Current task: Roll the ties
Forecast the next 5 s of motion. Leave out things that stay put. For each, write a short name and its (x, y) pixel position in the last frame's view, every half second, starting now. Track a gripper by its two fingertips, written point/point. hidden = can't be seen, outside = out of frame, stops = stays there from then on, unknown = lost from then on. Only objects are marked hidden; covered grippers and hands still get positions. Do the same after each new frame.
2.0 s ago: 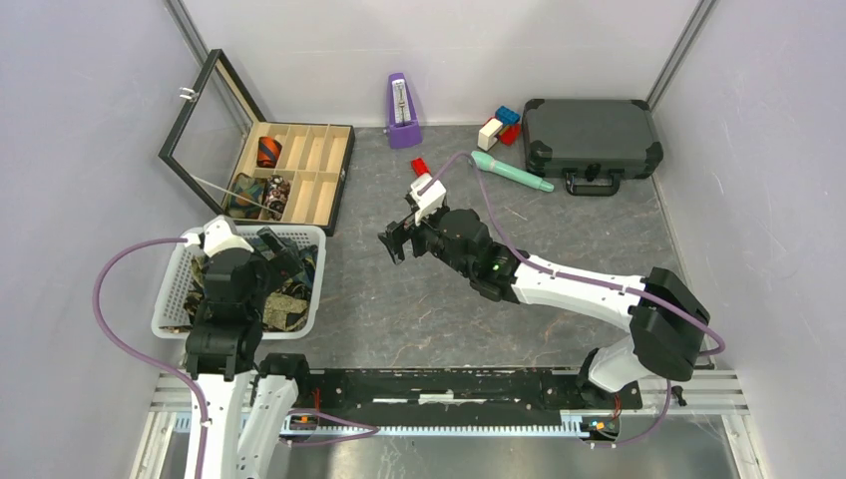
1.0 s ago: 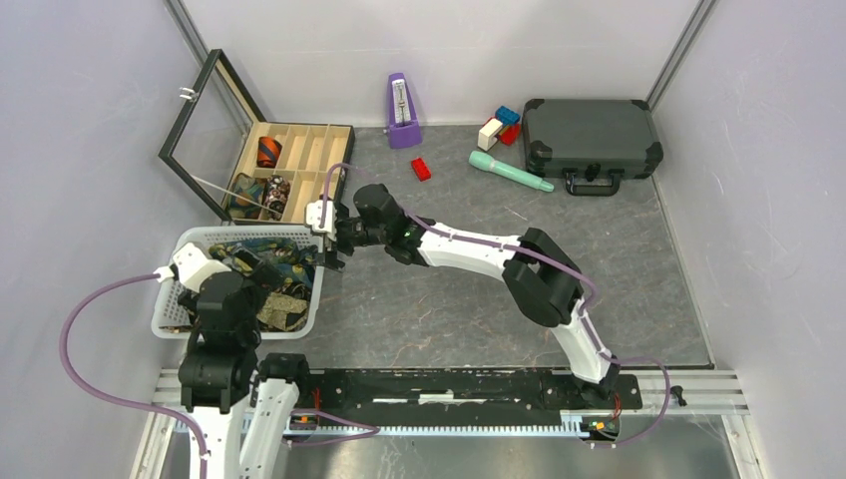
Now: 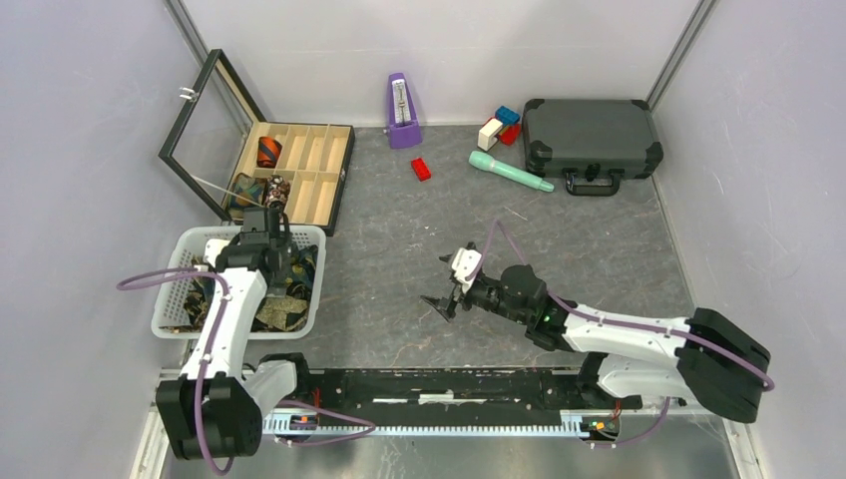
navy tie with yellow flowers: (275, 261) (275, 261) (275, 261) (286, 241) (314, 191) (341, 141) (424, 196) (455, 262) (464, 272) (469, 274) (471, 274)
robot's left gripper: (279, 284)/(283, 247) (280, 281)/(278, 249) (280, 268)/(280, 268) (260, 242)/(260, 242) (257, 189)/(257, 189) (347, 110)/(347, 110) (442, 167)/(442, 167) (487, 266)/(487, 266) (482, 276)/(512, 269) (451, 277)/(481, 275) (431, 290)/(461, 290)
robot's right gripper: (421, 295)/(438, 260) (438, 308)/(454, 274) (442, 311)/(457, 277) (444, 307)/(461, 273) (453, 273)/(480, 243) (479, 244)/(517, 223) (518, 228)/(562, 216) (514, 245)/(555, 234) (515, 249)/(555, 241) (509, 262)/(548, 256) (510, 275)/(546, 268)

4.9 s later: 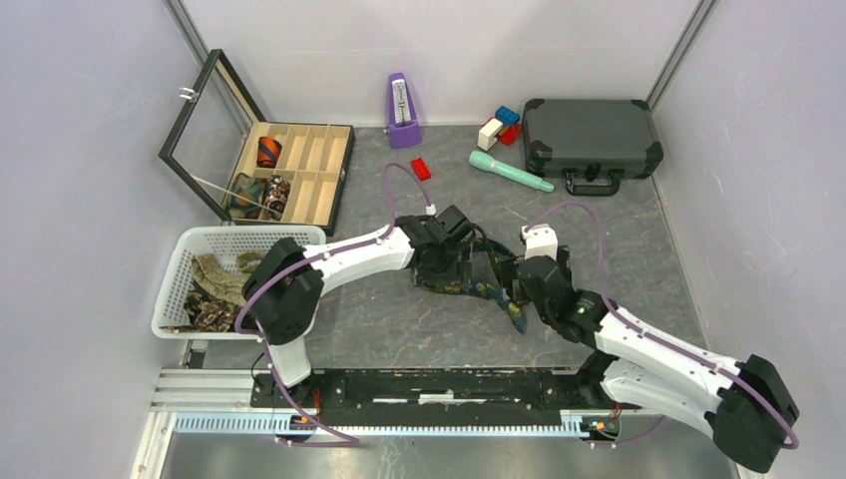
navy tie with yellow flowers: (471, 274) (476, 273) (471, 256) stops
robot's left gripper: (436, 287)/(466, 288) (419, 290)/(443, 291) (408, 259)/(425, 258) (442, 207)/(461, 209) (423, 248)/(449, 256) (435, 240)/(461, 237) (438, 227)/(456, 221) (429, 191)/(444, 191) (427, 179)/(450, 184) (404, 230)/(432, 236) (402, 242)/(434, 248)
robot's right gripper: (509, 275)/(545, 268) (503, 280)/(536, 272) (504, 293)/(514, 290) (479, 335)/(493, 328) (482, 300)/(508, 288) (479, 260)/(507, 251) (482, 268)/(499, 263) (492, 302)/(500, 300) (476, 311)/(500, 301) (466, 262)/(494, 247) (468, 253)/(495, 238)

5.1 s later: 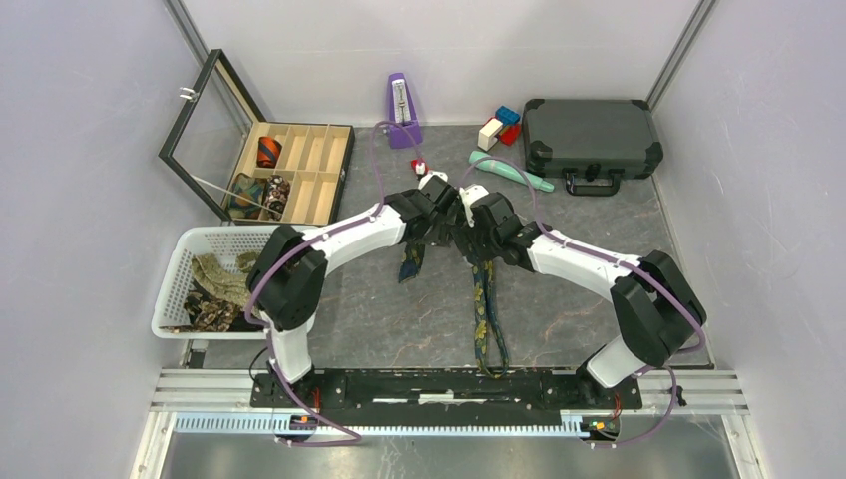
navy tie with yellow flowers: (471, 258) (471, 258) (476, 259) (488, 274) (484, 278) (484, 277) (484, 275) (484, 276) (492, 277) (517, 274) (531, 273)
robot's left gripper: (409, 234)/(441, 239) (408, 223)/(440, 227) (398, 214)/(427, 218) (406, 177)/(434, 181) (399, 176)/(430, 181) (371, 208)/(407, 210) (356, 257)/(393, 259) (356, 277)/(392, 278) (400, 295)/(435, 301) (473, 306)/(510, 316) (505, 301)/(541, 311)
robot's right gripper: (467, 254)/(493, 239) (477, 270)/(503, 256) (491, 273)/(491, 273) (495, 295)/(495, 295) (477, 307)/(500, 295) (449, 228)/(477, 213) (442, 205)/(466, 189) (455, 196)/(457, 195) (485, 196)/(485, 196) (538, 202)/(538, 202) (568, 199)/(568, 199)

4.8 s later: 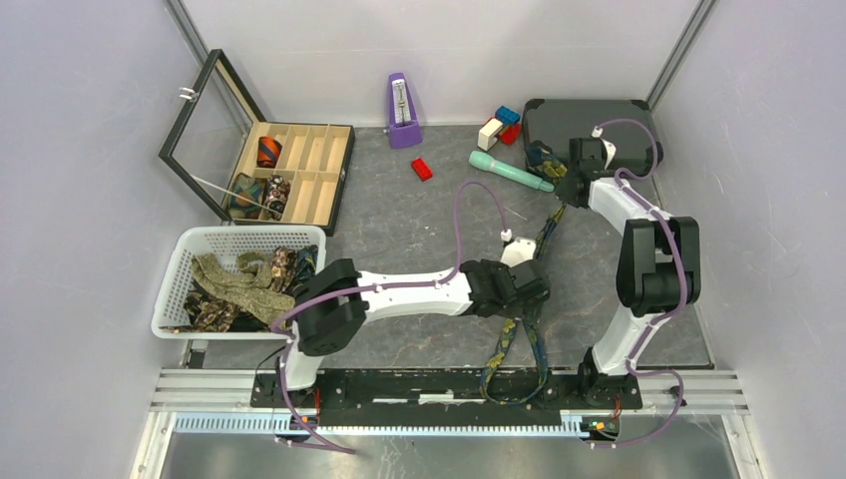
navy tie with yellow flowers: (531, 273) (531, 273) (518, 260) (497, 246) (493, 278) (504, 287) (506, 290) (511, 289) (516, 287) (529, 276) (532, 269)
robot's left gripper: (496, 301)/(532, 311) (509, 309)/(532, 314) (484, 293)/(484, 293) (436, 236)/(436, 236) (438, 263)/(444, 272) (423, 286)/(449, 314) (393, 324)/(429, 339) (388, 338)/(423, 351) (396, 344)/(417, 352) (391, 327)/(391, 327) (379, 292)/(379, 292)
robot's right gripper: (566, 199)/(566, 199) (567, 198)/(567, 198) (560, 195)/(560, 195) (553, 195)/(553, 195) (567, 261)/(567, 261) (583, 252)/(583, 252) (584, 245)/(584, 245) (583, 240)/(583, 240) (585, 236)/(585, 236) (588, 216)/(588, 216) (585, 220)/(585, 220)

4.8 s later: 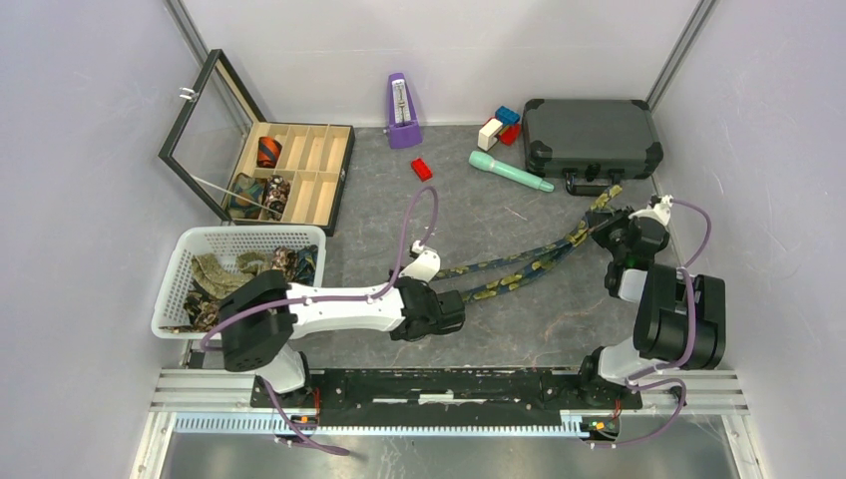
navy tie with yellow flowers: (527, 265) (542, 278) stops
robot's left gripper: (380, 288)/(380, 288) (378, 306)/(382, 309) (381, 315)/(407, 330) (409, 343)/(426, 350) (422, 345)/(423, 345) (428, 335)/(428, 335) (424, 326)/(424, 326) (422, 321)/(422, 321) (416, 318)/(417, 318) (416, 318)/(417, 317) (425, 307)/(428, 306)
robot's right gripper: (589, 213)/(589, 213) (580, 240)/(581, 240) (580, 234)/(600, 253) (585, 243)/(611, 261) (478, 244)/(497, 237) (437, 281)/(444, 275) (438, 288)/(441, 285) (446, 297)/(448, 295) (448, 289)/(453, 285) (489, 283)/(496, 281) (513, 276)/(521, 275)

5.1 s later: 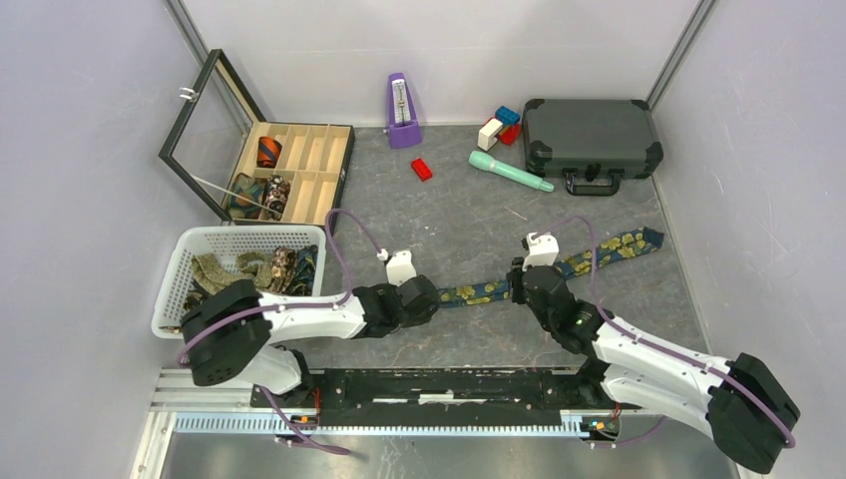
navy tie with yellow flowers: (546, 275) (538, 277) (529, 279) stops
robot's left gripper: (420, 310)/(428, 308) (367, 308)/(394, 302) (357, 305)/(378, 295) (365, 306)/(381, 295) (363, 305)/(379, 290) (369, 298)/(377, 289) (374, 302)/(383, 293) (373, 311)/(385, 299) (374, 315)/(389, 300) (377, 316)/(388, 304) (384, 310)/(384, 310)
robot's right gripper: (508, 274)/(515, 273) (467, 277)/(473, 274) (461, 282)/(467, 278) (461, 287)/(467, 283) (461, 287)/(466, 284) (460, 290)/(465, 286) (460, 292)/(464, 288) (460, 295)/(464, 292) stops

